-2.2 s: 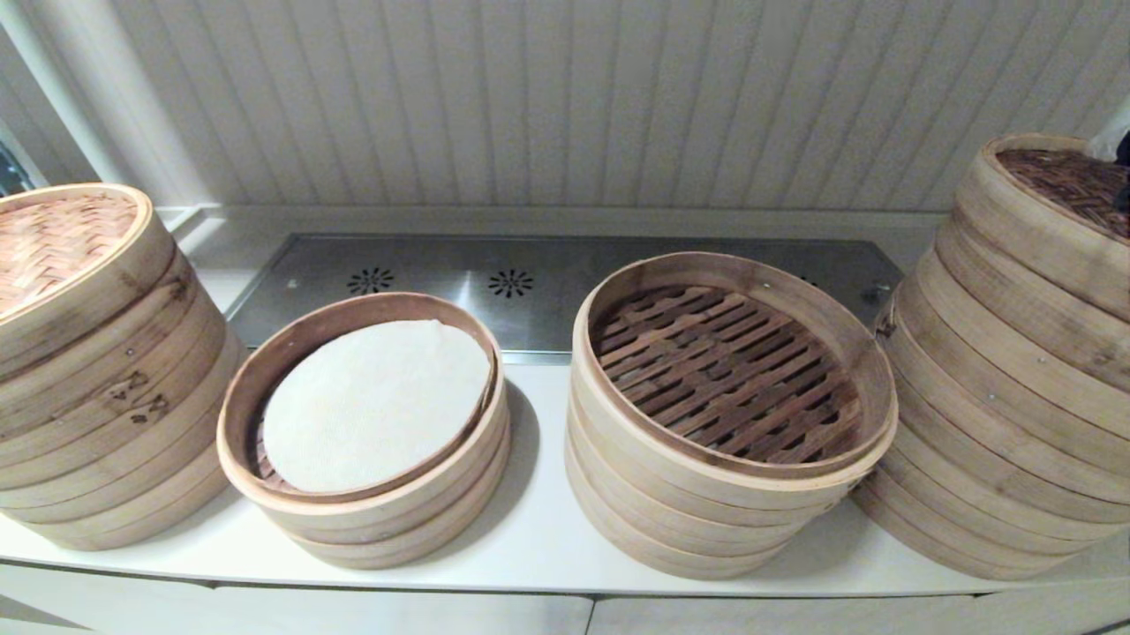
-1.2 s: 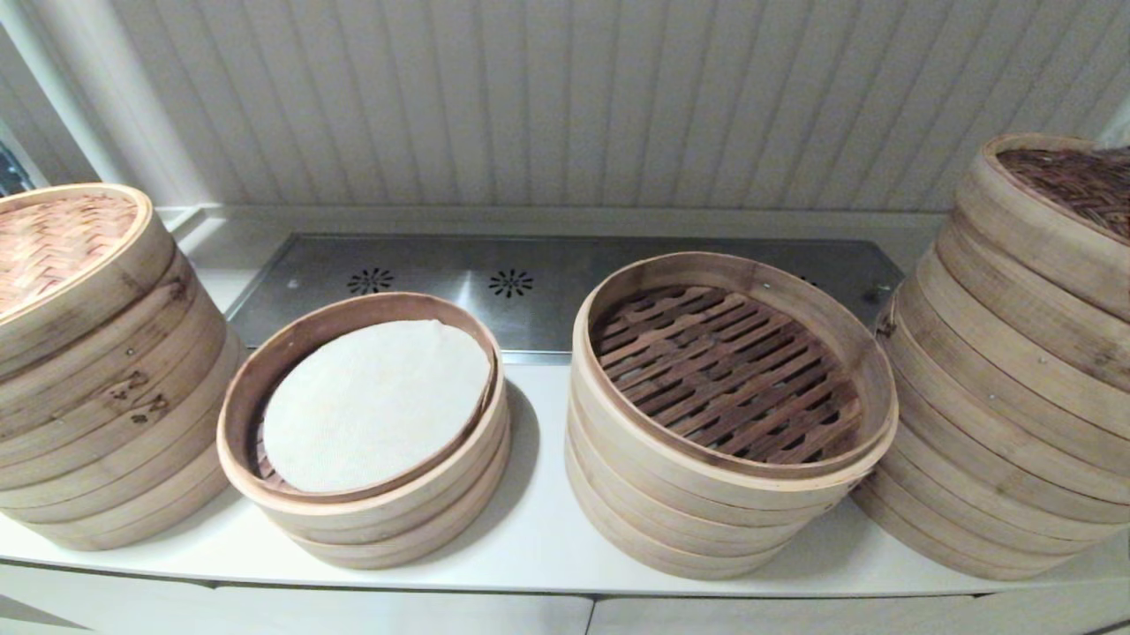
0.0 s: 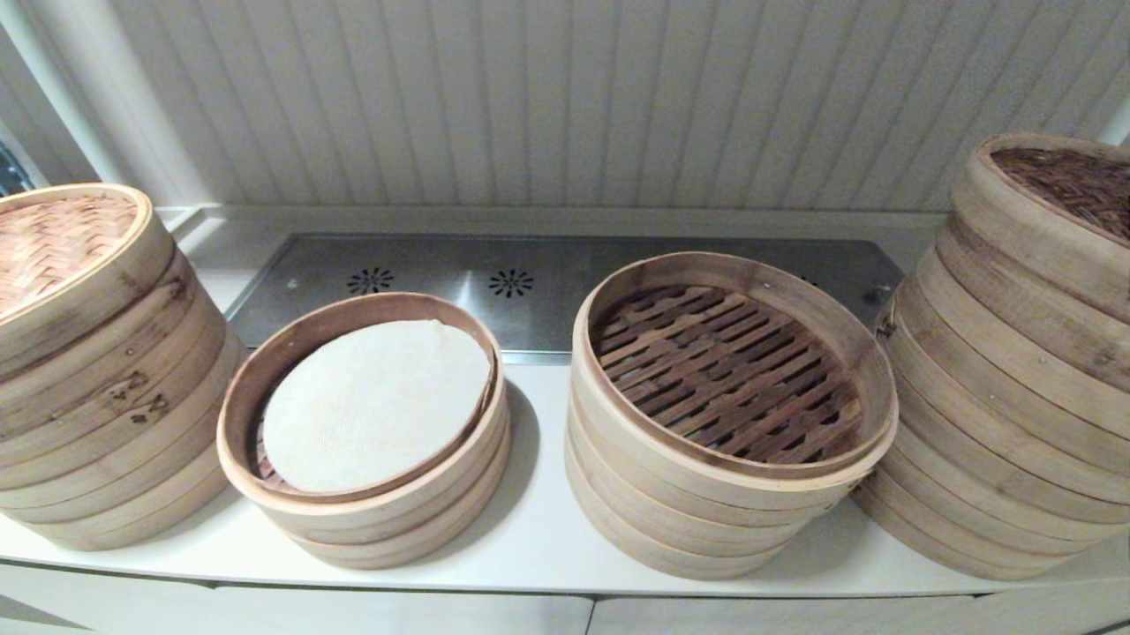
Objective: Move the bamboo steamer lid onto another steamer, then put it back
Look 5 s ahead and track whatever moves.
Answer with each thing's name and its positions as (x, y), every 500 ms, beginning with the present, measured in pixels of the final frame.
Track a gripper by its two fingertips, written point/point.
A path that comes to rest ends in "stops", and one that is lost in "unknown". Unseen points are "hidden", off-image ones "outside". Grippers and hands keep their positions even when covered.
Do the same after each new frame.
dark woven bamboo steamer lid: (1098, 226) (1115, 198) (1061, 192) (995, 199) (911, 236) (836, 279) (790, 298) (755, 322) (738, 335) (751, 342) (749, 353)
right gripper: outside outside outside (995, 95)/(1001, 85) (877, 129)/(883, 119) (790, 183)/(795, 173) (757, 211)/(760, 201) (717, 244)/(721, 233) (705, 261)/(708, 250) (721, 264)/(725, 254) (720, 277)/(724, 267)

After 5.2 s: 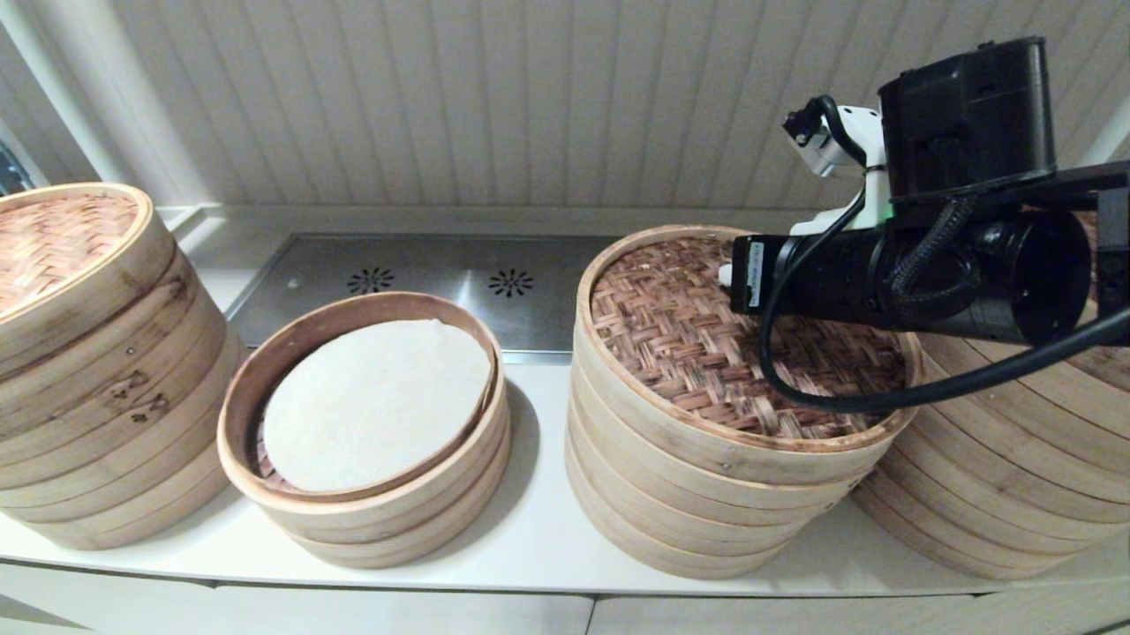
right gripper: (719, 280)/(722, 270) (712, 259)/(716, 250) (883, 183)/(888, 171) outside outside outside outside outside outside outside outside

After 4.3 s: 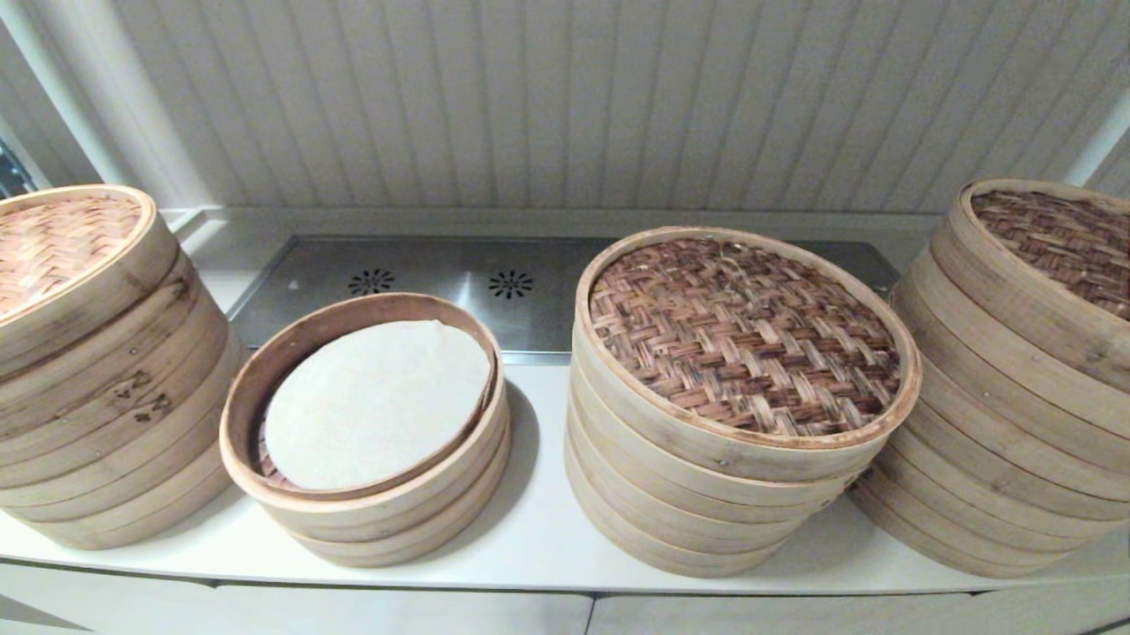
light woven bamboo steamer lid: (32, 286) (32, 286) (32, 286) (32, 286) (32, 286) (32, 286) (26, 283) (9, 266) (2, 238) (46, 228) (117, 241)
left gripper: outside outside outside (26, 224)/(20, 215) (41, 226)/(35, 215) outside outside outside outside (41, 157)/(35, 146) (122, 162)/(117, 151)

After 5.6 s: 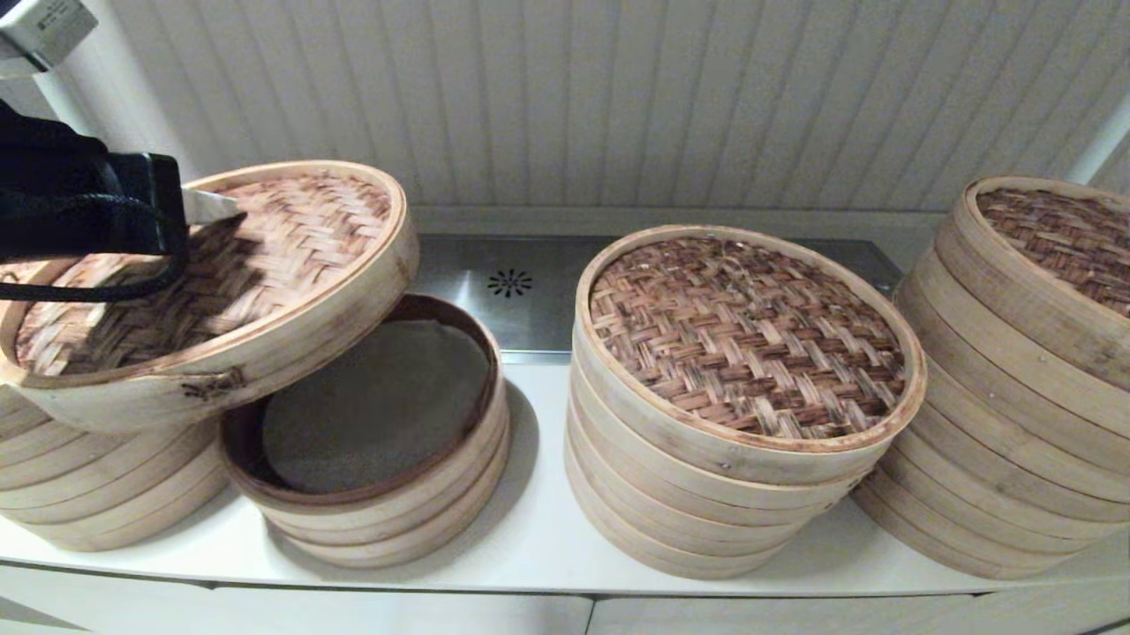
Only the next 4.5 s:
light woven bamboo steamer lid: (208, 296) (260, 345) (313, 383) (343, 389) (351, 387) (348, 381) (346, 383) (350, 388) stops
left gripper: (240, 212)/(235, 203) (305, 266)/(300, 257) (348, 309)/(343, 300) (376, 327)/(370, 318) (382, 330)/(377, 321) (378, 326)/(373, 317) (373, 329)/(368, 321) (378, 334)/(373, 325) (378, 337)/(372, 327) (376, 347)/(371, 332)

